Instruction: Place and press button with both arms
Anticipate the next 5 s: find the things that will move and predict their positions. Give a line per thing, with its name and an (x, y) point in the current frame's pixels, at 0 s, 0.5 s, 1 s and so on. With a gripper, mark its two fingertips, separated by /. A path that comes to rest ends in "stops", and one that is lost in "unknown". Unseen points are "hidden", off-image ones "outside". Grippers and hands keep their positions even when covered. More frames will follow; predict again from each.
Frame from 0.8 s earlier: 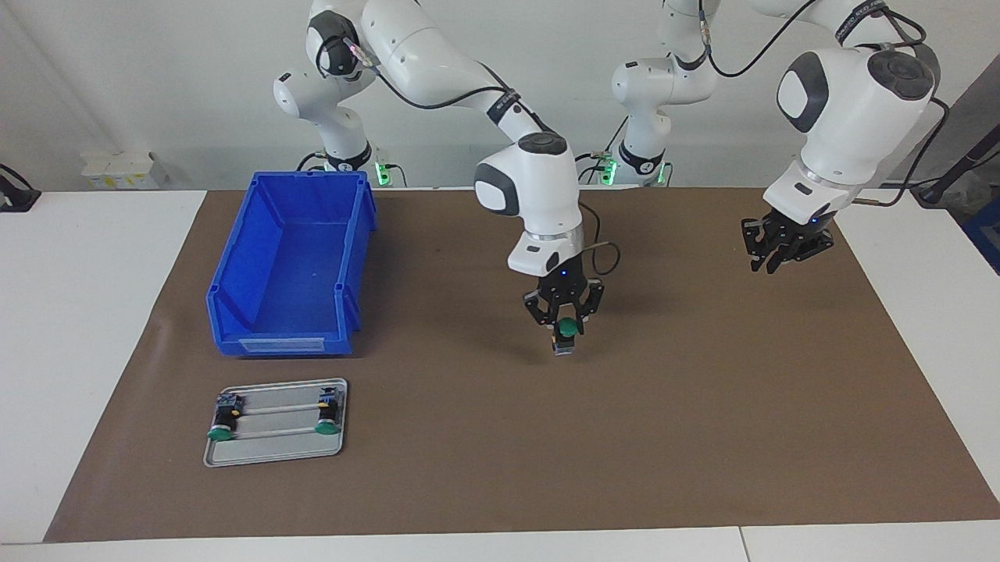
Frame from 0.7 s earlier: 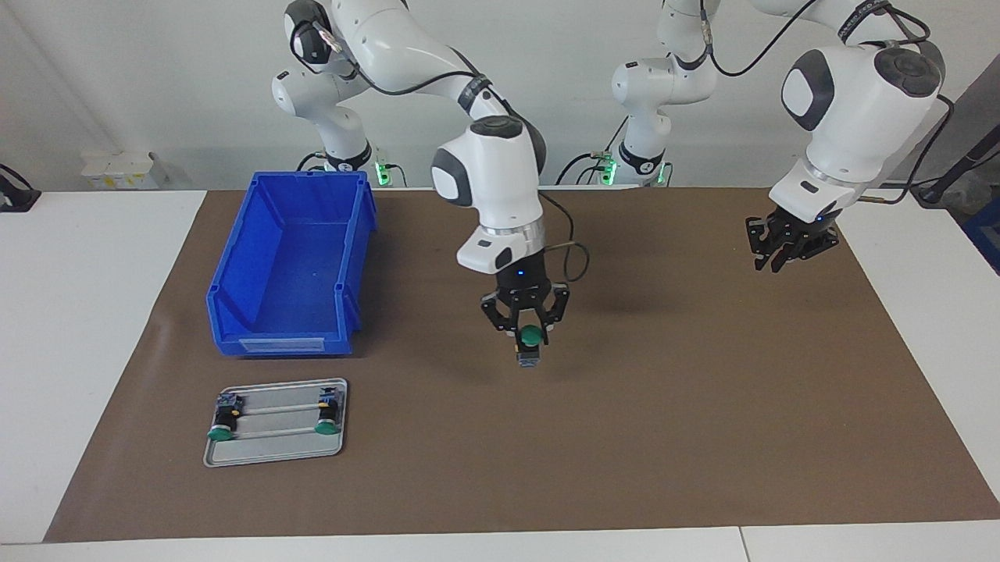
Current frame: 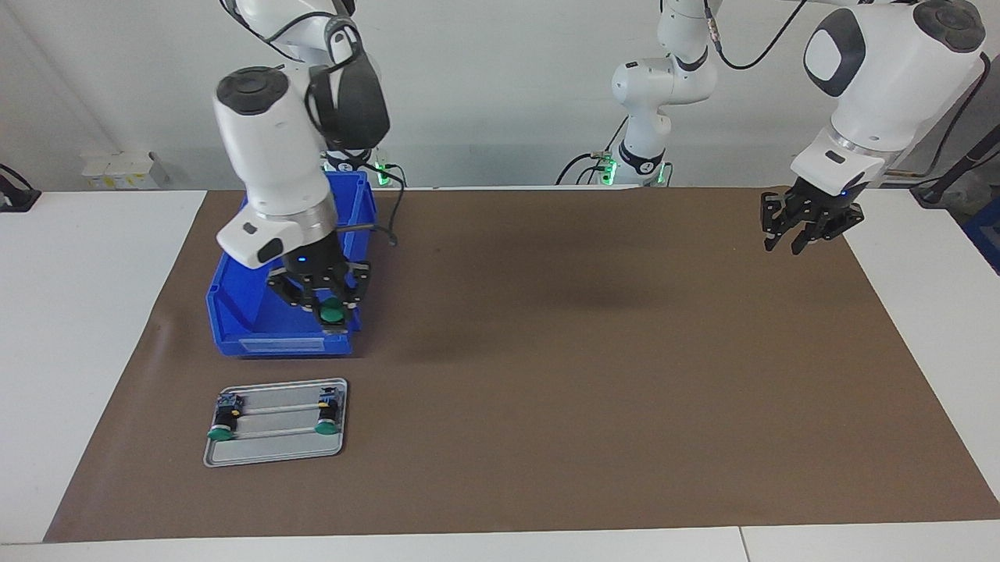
green-capped push button: (333, 317) (284, 300) (295, 285) (286, 297) (305, 297) stops
robot's left gripper: (773, 245)/(796, 248) (762, 242)/(818, 248) stops
robot's right gripper: (319, 318)/(345, 316) (277, 303)/(298, 302) (288, 289)/(306, 288) (279, 304)/(298, 303) (298, 304)/(316, 303) (299, 302)/(317, 301) (287, 297)/(327, 294) (272, 291)/(316, 289) (236, 267)/(287, 269) (205, 207)/(261, 211) (206, 208)/(263, 213)

